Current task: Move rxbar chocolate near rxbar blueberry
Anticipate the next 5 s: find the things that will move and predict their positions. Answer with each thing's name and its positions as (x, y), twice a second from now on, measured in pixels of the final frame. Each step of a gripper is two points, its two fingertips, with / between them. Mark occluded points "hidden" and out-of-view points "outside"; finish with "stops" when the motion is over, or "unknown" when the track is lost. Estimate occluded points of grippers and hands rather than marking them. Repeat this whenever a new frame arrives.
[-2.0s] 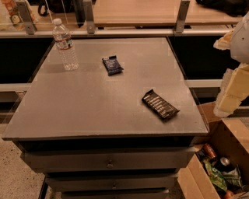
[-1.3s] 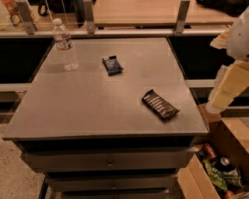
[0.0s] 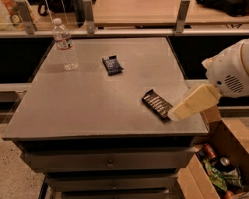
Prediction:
robot gripper: (172, 116)/(204, 63) (162, 118)/(194, 65) (160, 117)/(194, 65) (151, 117)/(185, 69) (144, 116)/(174, 73) (144, 116)/(173, 76) (144, 118)/(172, 82) (146, 115)/(168, 89) (146, 113)/(163, 93) (149, 110)/(159, 96) (153, 105)/(161, 94)

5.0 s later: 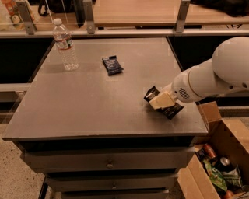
black rxbar chocolate bar: (164, 103) (167, 92) (167, 81) (164, 70) (158, 59) (151, 54) (143, 49) (136, 50) (128, 52) (124, 54) (123, 57)
robot gripper: (153, 105)/(161, 94) (156, 94)/(163, 83) (156, 84)/(163, 72) (153, 72)/(161, 61) (148, 61)/(156, 51) (141, 56)/(148, 46) (134, 51)/(141, 42) (127, 51)/(134, 43) (120, 52)/(126, 45) (116, 55)/(122, 47) (116, 57)/(121, 50)

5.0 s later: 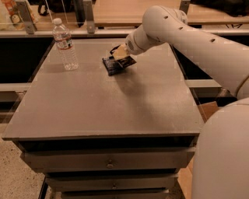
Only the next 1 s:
black rxbar chocolate bar: (123, 57) (126, 58) (127, 60)
robot gripper: (116, 57)/(121, 50) (116, 58)/(125, 49) (112, 62)/(128, 46)

